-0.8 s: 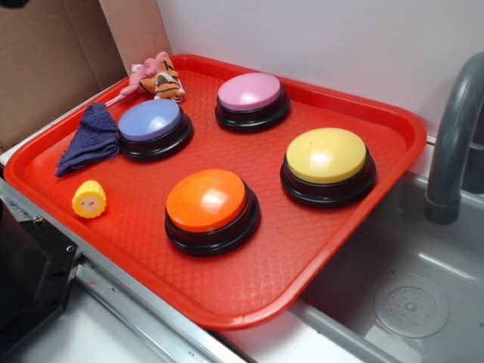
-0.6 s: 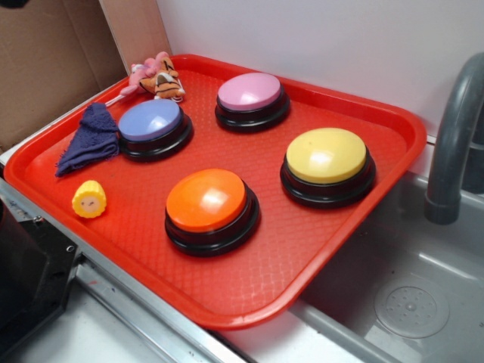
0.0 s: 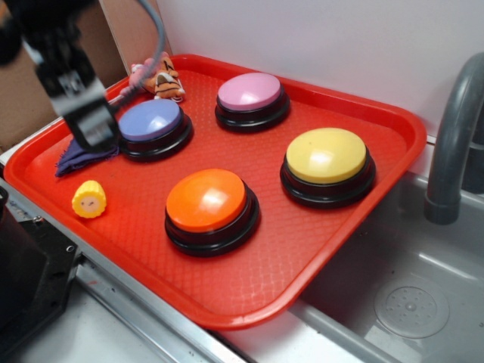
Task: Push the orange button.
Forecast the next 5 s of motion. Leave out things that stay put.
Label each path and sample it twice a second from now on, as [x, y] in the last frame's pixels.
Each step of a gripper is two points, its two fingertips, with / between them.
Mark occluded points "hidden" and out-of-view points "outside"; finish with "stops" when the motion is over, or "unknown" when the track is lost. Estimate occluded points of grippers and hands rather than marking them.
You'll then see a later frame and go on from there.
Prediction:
orange button with black base: [212, 212] [211, 212] [205, 216] [201, 219] [201, 219] [201, 219] [201, 219] [193, 220] stops
robot's right gripper: [86, 98]/[113, 135] [170, 167]/[189, 206] [222, 167]/[245, 201] [222, 178]/[249, 215] [187, 124]/[215, 163] [148, 162]/[176, 200] [200, 184]/[229, 219] [197, 149]/[227, 188] [161, 85]/[195, 114] [174, 62]/[210, 81] [171, 44]/[205, 71]

